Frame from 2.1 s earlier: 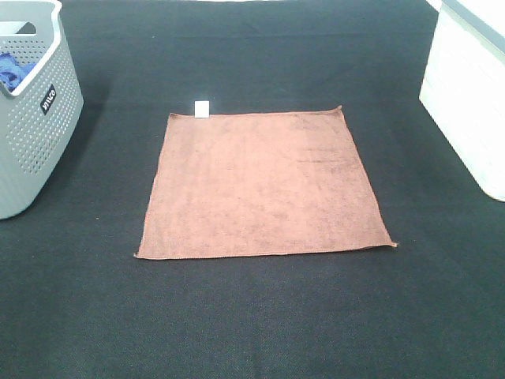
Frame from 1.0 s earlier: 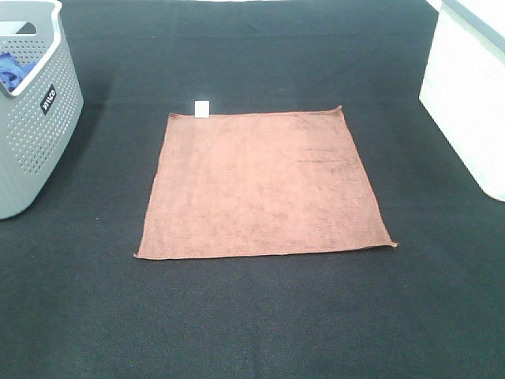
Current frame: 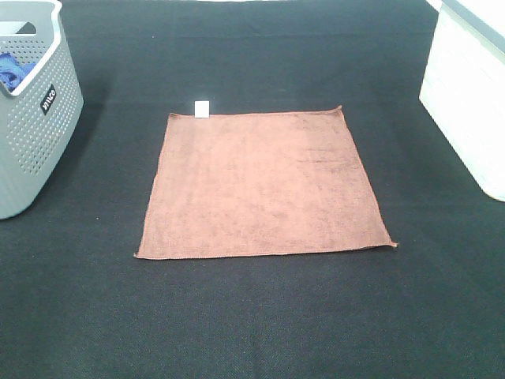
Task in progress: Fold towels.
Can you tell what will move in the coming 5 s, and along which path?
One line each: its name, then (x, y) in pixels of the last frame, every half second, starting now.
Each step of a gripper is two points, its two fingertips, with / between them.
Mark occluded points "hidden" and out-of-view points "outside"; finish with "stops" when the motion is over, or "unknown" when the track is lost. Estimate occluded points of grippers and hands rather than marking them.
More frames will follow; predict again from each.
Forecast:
left gripper: outside outside outside outside outside outside (78, 179)/(44, 198) (161, 205)/(123, 224) (181, 209)/(141, 227) (196, 215)/(158, 229) (189, 227)/(176, 231)
right gripper: outside outside outside outside outside outside (442, 148)/(488, 166) (397, 163)/(448, 182) (366, 181)/(410, 203) (344, 199)/(378, 221) (353, 218)/(365, 224)

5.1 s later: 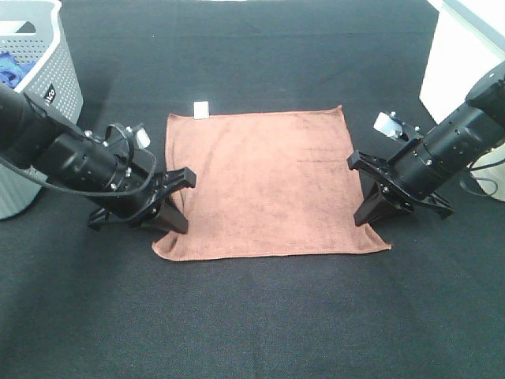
orange towel: (265, 187) (261, 197) (257, 185) (254, 172) (251, 164) (249, 167) (230, 165) (211, 164) (197, 161) (222, 156) (250, 162)
left gripper: (187, 231)/(181, 231) (167, 242)/(162, 243) (168, 207)/(163, 209) (169, 173)/(164, 175) (174, 145)/(162, 149) (188, 137)/(150, 145) (161, 137)/(134, 144) (133, 138)/(118, 142) (117, 130)/(111, 133) (197, 103)/(191, 105) (284, 119)/(263, 127)
right gripper: (356, 223)/(361, 224) (363, 227)/(369, 229) (353, 193)/(359, 195) (343, 158)/(349, 160) (333, 133)/(347, 139) (323, 133)/(368, 153) (326, 136)/(373, 155) (330, 140)/(379, 158) (333, 143)/(383, 160) (332, 145)/(383, 162) (329, 144)/(379, 164)

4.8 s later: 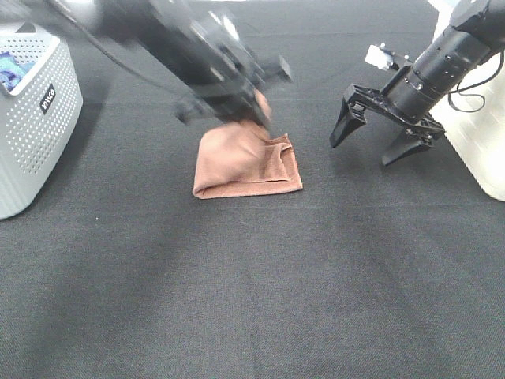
orange towel: (246, 159) (256, 165) stops
left gripper: (267, 124)/(261, 126) (309, 112)/(266, 130) (240, 79)/(194, 91) (219, 80)/(174, 92) (217, 89)/(171, 99) (180, 66)/(127, 66) (105, 13)/(38, 6) outside outside outside outside
right gripper: (332, 146)/(383, 163) (325, 141)/(372, 166) (264, 101)/(307, 138) (248, 118)/(288, 148) (291, 127)/(329, 154) (328, 80)/(379, 104) (392, 25)/(463, 40) outside outside outside outside

